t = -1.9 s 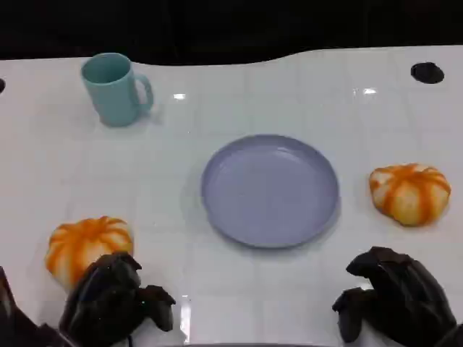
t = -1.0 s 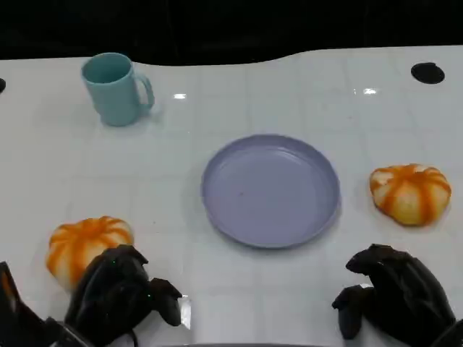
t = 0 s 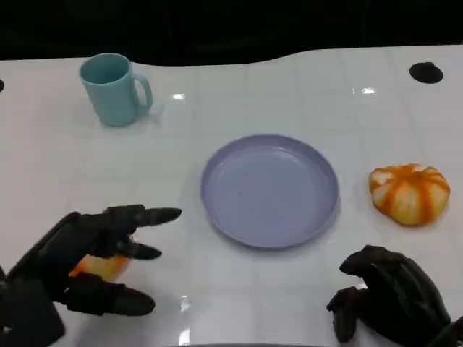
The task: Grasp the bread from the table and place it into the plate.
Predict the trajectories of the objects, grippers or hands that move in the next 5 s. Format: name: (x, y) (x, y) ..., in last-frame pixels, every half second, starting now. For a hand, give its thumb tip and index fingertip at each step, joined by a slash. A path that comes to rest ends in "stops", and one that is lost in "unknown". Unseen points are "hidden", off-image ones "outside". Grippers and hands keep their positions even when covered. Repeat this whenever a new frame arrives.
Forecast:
orange striped ring bread: (90, 254) (90, 254) (90, 254) (90, 254) (90, 254) (90, 254) (90, 254) (91, 255) (118, 245) (141, 220) (170, 194)
left black robot hand: (152, 305)/(179, 213) (149, 295)/(161, 173) (127, 298)/(141, 180) (110, 289)/(123, 185) (112, 276)/(119, 200) (115, 263)/(114, 215) (117, 249)/(110, 230) (111, 244)/(109, 238) (123, 232)/(131, 228) (136, 206)/(151, 203) (165, 180)/(176, 177)

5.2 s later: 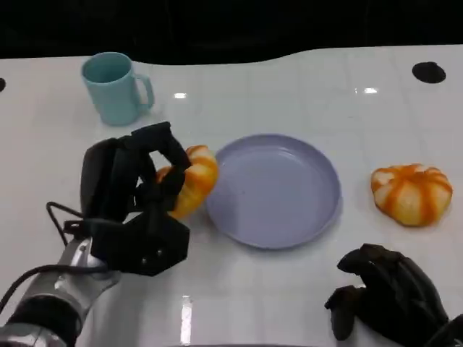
orange striped ring bread: (182, 184) (221, 178) (251, 195) (275, 209) stops
left black robot hand: (179, 171)/(187, 166) (235, 168)/(232, 164) (259, 175)/(250, 167) (273, 184)/(268, 153) (239, 202)/(253, 116) (198, 230)/(215, 129) (168, 262)/(187, 158) (159, 282)/(178, 179) (160, 291)/(179, 194) (163, 298)/(180, 219) (165, 307)/(178, 272)

